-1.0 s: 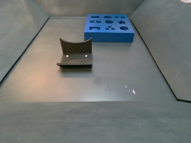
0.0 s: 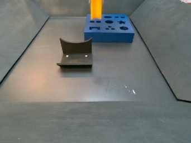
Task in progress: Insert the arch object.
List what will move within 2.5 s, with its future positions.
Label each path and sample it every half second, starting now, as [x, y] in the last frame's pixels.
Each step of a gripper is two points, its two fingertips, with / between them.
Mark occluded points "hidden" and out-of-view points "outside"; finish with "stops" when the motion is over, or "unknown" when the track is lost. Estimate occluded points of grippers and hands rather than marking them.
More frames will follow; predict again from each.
yellow arch peg: [96, 7] [95, 13] [95, 16] [95, 19] [96, 23] [98, 27]
robot gripper: [90, 3]/[103, 3] [88, 10]/[102, 10] [88, 14]/[101, 14] [88, 17]/[101, 17] [89, 21]/[103, 21] [91, 25]/[104, 25]

